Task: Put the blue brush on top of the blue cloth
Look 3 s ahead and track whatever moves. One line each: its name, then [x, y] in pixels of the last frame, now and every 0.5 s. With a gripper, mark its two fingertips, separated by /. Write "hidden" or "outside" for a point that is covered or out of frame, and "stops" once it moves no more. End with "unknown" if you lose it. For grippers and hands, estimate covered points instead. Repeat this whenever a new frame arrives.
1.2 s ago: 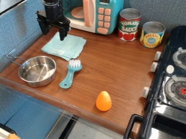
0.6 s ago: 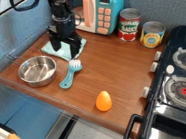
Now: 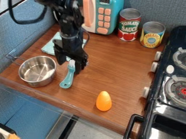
blue brush with white bristles: [71, 74] [71, 72] [70, 62] [69, 51] [62, 41] [56, 43] [57, 44]
black robot gripper: [60, 64]/[77, 73] [63, 71]/[78, 78] [63, 59]/[78, 66] [64, 48]/[78, 53] [57, 38]/[70, 43] [51, 42]/[64, 46] [51, 42]/[65, 47]

